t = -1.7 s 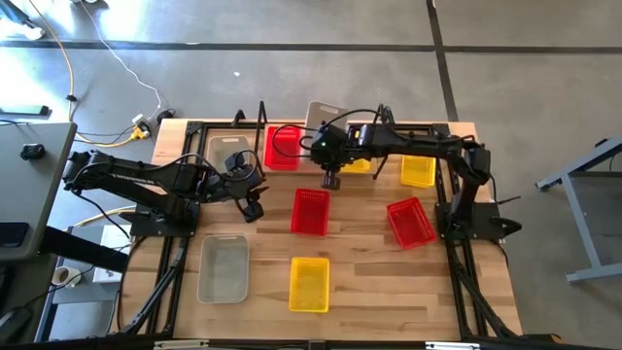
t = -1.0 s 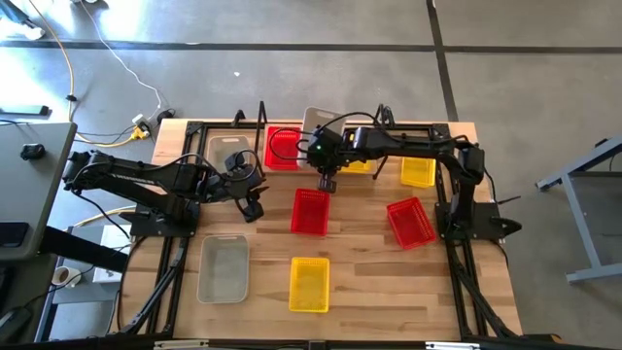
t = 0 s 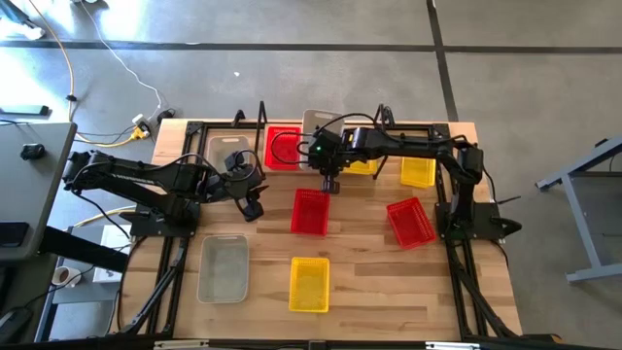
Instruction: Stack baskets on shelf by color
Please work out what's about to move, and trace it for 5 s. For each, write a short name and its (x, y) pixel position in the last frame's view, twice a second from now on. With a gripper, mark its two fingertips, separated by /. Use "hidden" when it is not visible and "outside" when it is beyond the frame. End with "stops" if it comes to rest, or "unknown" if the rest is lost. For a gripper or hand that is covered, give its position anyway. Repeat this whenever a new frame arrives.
robot's left gripper: (266, 179)/(268, 185) (266, 179)/(268, 185) (266, 179)/(268, 185) (266, 179)/(268, 185) (266, 179)/(268, 185) (266, 181)/(268, 187) (266, 181)/(268, 188) (267, 185)/(269, 191) (268, 194)/(269, 200) (267, 202)/(268, 208) (266, 202)/(266, 208)
robot's right gripper: (320, 170)/(320, 170) (320, 172)/(320, 172) (321, 172)/(321, 172) (321, 173)/(321, 169) (321, 175)/(321, 169) (323, 175)/(324, 169) (322, 173)/(323, 167) (325, 173)/(327, 167) (336, 199)/(339, 193) (356, 222)/(359, 216) (377, 217)/(381, 211)

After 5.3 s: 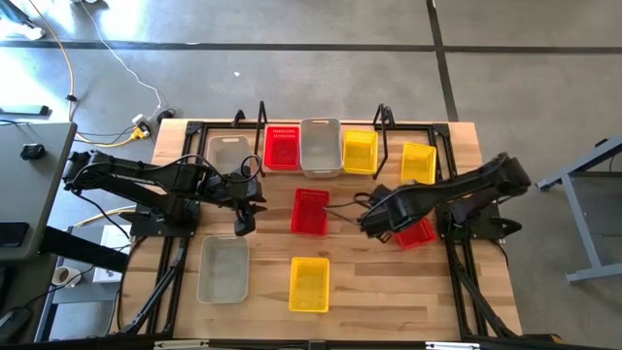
red plastic basket: (411, 223) (411, 223) (411, 223) (411, 223) (409, 224) (402, 225) (387, 221) (369, 215) (340, 206) (305, 193) (288, 186)
robot's left gripper: (266, 202)/(266, 208) (266, 201)/(267, 207) (266, 198)/(267, 204) (266, 198)/(267, 204) (266, 198)/(267, 204) (266, 198)/(267, 204) (267, 197)/(268, 203) (267, 200)/(268, 210) (272, 207)/(271, 218) (275, 210)/(273, 220) (276, 212)/(274, 222)
robot's right gripper: (392, 213)/(396, 208) (412, 210)/(418, 207) (415, 208)/(422, 205) (417, 214)/(424, 212) (415, 215)/(422, 213) (416, 218)/(417, 218) (407, 209)/(407, 209) (391, 206)/(391, 206) (357, 198)/(357, 198) (323, 187)/(323, 187) (308, 180)/(308, 180)

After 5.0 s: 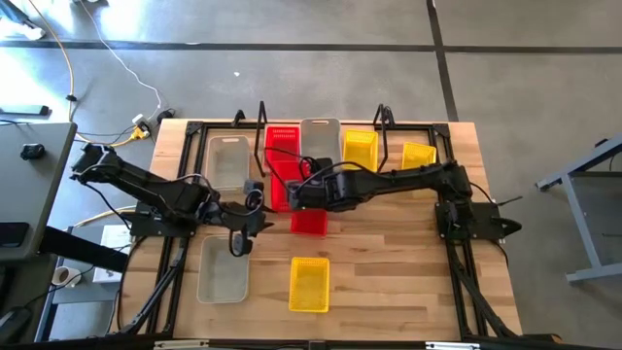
red plastic basket: (288, 186) (285, 185) (282, 183) (280, 185) (282, 190) (281, 179) (280, 162) (280, 137) (283, 141) stops
robot's left gripper: (276, 212)/(274, 222) (277, 200)/(277, 209) (277, 203)/(277, 209) (277, 208)/(277, 208) (276, 214)/(276, 214) (277, 210)/(277, 211) (275, 185)/(275, 185) (276, 159)/(276, 159) (278, 161)/(278, 161) stops
robot's right gripper: (308, 180)/(308, 180) (300, 177)/(300, 177) (297, 179)/(297, 179) (296, 181)/(296, 181) (294, 176)/(301, 174) (303, 153)/(313, 149) (314, 133)/(324, 128) (318, 130)/(327, 123) (322, 124)/(330, 115) stops

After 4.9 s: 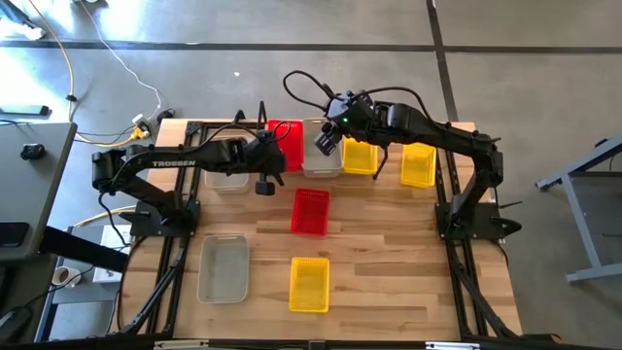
robot's left gripper: (281, 162)/(281, 162) (281, 162)/(281, 164) (282, 159)/(282, 165) (284, 146)/(285, 153) (269, 159)/(270, 166) (247, 181)/(248, 188) (225, 179)/(228, 185) (207, 166)/(213, 169) (201, 164)/(208, 166) (201, 169)/(207, 170) (201, 175)/(207, 175)
robot's right gripper: (323, 122)/(331, 114) (323, 122)/(331, 114) (323, 122)/(331, 113) (324, 138)/(332, 130) (337, 169)/(345, 161) (338, 195)/(347, 188) (336, 209)/(345, 201) (343, 200)/(350, 190) (360, 171)/(366, 161) (364, 156)/(370, 146) (365, 155)/(370, 144)

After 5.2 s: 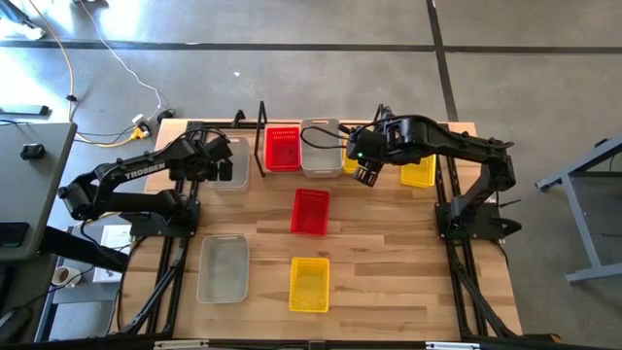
gray plastic basket: (227, 163) (227, 163) (225, 150) (224, 126) (225, 105) (239, 114) (267, 144) (280, 167) (289, 179) (294, 183) (299, 184)
robot's left gripper: (202, 176)/(209, 176) (206, 179)/(209, 179) (207, 172)/(207, 172) (203, 142)/(203, 142) (199, 114)/(199, 114) (211, 130)/(211, 130) (243, 157)/(243, 157) (258, 181)/(258, 181) (262, 194)/(262, 194) (266, 199)/(266, 199) (273, 199)/(274, 199)
robot's right gripper: (364, 154)/(369, 144) (363, 155)/(369, 144) (363, 155)/(369, 144) (362, 155)/(369, 144) (355, 153)/(362, 143) (330, 180)/(332, 168) (329, 209)/(326, 196) (315, 228)/(310, 215) (304, 235)/(299, 224) (300, 231)/(296, 220) (303, 227)/(303, 226)

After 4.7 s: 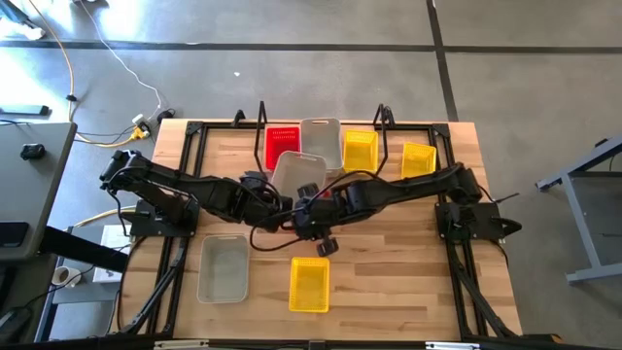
gray plastic basket: (296, 185) (301, 184) (305, 181) (305, 177) (307, 176) (312, 168) (314, 139) (319, 127) (321, 127) (322, 130) (323, 133)
robot's left gripper: (273, 199)/(273, 199) (273, 199)/(275, 200) (267, 191)/(276, 194) (264, 168)/(274, 174) (259, 153)/(267, 161) (257, 147)/(264, 157) (254, 140)/(261, 150) (252, 135)/(260, 144) stops
robot's right gripper: (303, 228)/(301, 220) (304, 227)/(303, 226) (306, 226)/(306, 226) (305, 221)/(305, 221) (306, 221)/(306, 220) (324, 206)/(323, 206) (329, 176)/(329, 176) (340, 157)/(340, 157) (341, 162)/(341, 162) stops

